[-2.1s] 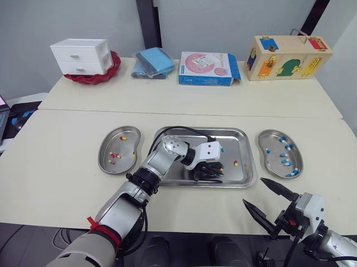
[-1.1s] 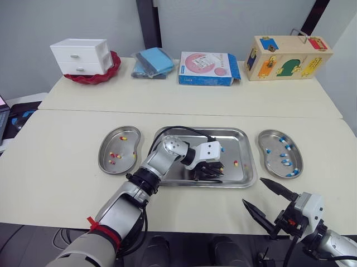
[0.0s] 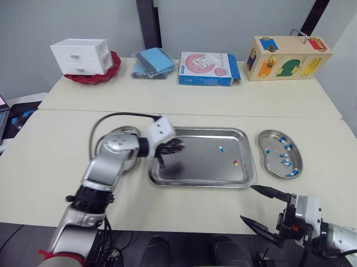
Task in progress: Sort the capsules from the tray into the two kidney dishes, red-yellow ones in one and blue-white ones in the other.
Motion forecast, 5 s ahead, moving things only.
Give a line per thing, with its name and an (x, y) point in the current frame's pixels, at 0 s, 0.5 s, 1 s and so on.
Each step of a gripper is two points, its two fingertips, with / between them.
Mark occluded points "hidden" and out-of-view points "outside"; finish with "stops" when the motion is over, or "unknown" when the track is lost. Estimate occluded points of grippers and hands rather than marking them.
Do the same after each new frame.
red-yellow capsule: (182, 145) (120, 145) (117, 145) (112, 146) (111, 145) (112, 149) stops
left gripper: (183, 141)/(185, 147) (124, 143)/(123, 146) (120, 144)/(119, 147) (109, 142)/(128, 150) (109, 141)/(131, 151) (113, 140)/(134, 150) (100, 140)/(122, 151) (47, 161)/(72, 173) (51, 163)/(74, 177) (111, 181)/(129, 205) (133, 190)/(153, 219)
right gripper: (250, 186)/(240, 215) (248, 179)/(243, 210) (245, 178)/(241, 209) (246, 177)/(240, 207) (246, 177)/(240, 207) (247, 177)/(240, 207) (258, 175)/(251, 202) (309, 175)/(299, 194) (321, 167)/(310, 186) (269, 152)/(258, 171) (233, 141)/(220, 157)

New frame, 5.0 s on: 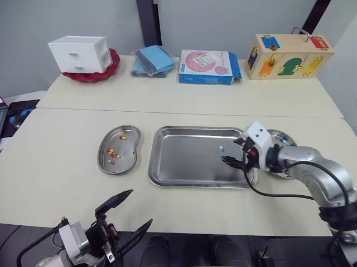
blue-white capsule: (223, 149) hidden hidden hidden (269, 149) stops
left gripper: (133, 190)/(153, 219) (132, 194)/(152, 224) (133, 192)/(150, 225) (134, 191)/(148, 227) (135, 190)/(146, 227) (137, 189)/(147, 227) (138, 188)/(148, 226) (81, 171)/(100, 192) (41, 163)/(66, 177) (50, 160)/(71, 175) (117, 148)/(128, 169)
right gripper: (233, 141)/(220, 157) (220, 147)/(211, 157) (238, 147)/(231, 155) (256, 146)/(252, 152) (271, 146)/(268, 151) (279, 146)/(269, 155) (287, 146)/(270, 160) (312, 159)/(298, 177) (326, 166)/(313, 186) (315, 172)/(303, 193) (285, 179)/(273, 201)

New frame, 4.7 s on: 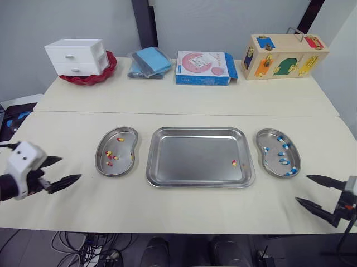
red-yellow capsule: (234, 163) (237, 164) (237, 164) (237, 164) (237, 164) (237, 164) (237, 165) (237, 165) (237, 165) (218, 147) (150, 136)
left gripper: (62, 159)/(81, 175) (154, 140)/(160, 165) (193, 146)/(196, 170) (231, 152)/(233, 176) (236, 155)/(237, 174) (238, 161)/(239, 169) (238, 161)/(239, 168) (238, 161)/(239, 168) (238, 161)/(239, 167) (218, 144)/(220, 150) (150, 133)/(153, 138)
right gripper: (306, 176)/(295, 197) (271, 181)/(258, 204) (272, 183)/(256, 205) (274, 186)/(254, 205) (275, 187)/(254, 205) (276, 187)/(255, 205) (275, 187)/(254, 204) (275, 187)/(254, 204) (275, 186)/(254, 204) (269, 183)/(249, 205) (252, 185)/(243, 216)

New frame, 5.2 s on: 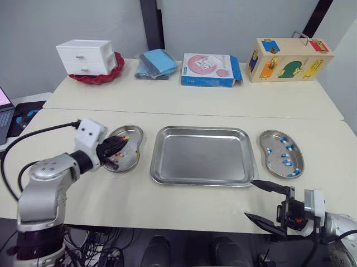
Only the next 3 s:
red-yellow capsule: (126, 139) (113, 140) (115, 141) (112, 141) (111, 143) (110, 144) (108, 145)
left gripper: (126, 136)/(128, 141) (114, 139)/(118, 141) (116, 139)/(120, 142) (111, 140)/(125, 146) (86, 145)/(104, 153) (62, 150)/(84, 159) (37, 155)/(63, 166)
right gripper: (250, 181)/(244, 212) (252, 180)/(245, 211) (253, 182)/(246, 212) (254, 181)/(246, 210) (277, 173)/(268, 197) (301, 164)/(290, 185) (324, 156)/(311, 172)

